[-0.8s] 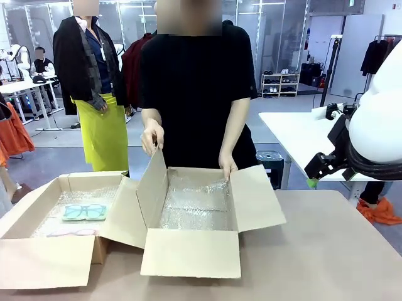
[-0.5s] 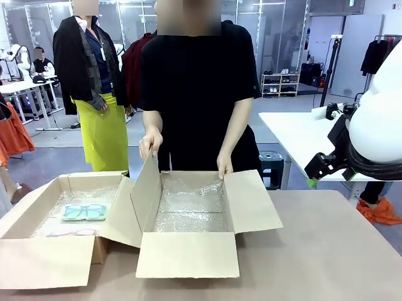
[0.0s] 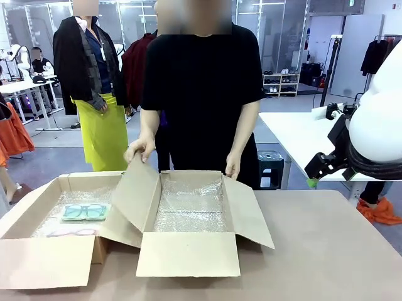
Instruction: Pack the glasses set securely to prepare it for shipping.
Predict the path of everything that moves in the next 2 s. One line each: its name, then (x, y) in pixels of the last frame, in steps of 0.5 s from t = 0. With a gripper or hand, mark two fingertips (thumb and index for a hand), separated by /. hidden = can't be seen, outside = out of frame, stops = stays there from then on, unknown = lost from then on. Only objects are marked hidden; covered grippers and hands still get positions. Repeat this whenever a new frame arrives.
hand on the left: (144, 161)/(129, 161) (222, 156)/(216, 160) (247, 179)/(242, 184) (275, 172)/(268, 176) (274, 172)/(267, 176)
hand on the right: (227, 174)/(233, 181) (263, 175)/(265, 179) outside outside outside
robot's left gripper: outside (2, 111)/(14, 115) (31, 149)/(39, 134) (46, 164)/(49, 149) (49, 164)/(52, 149)

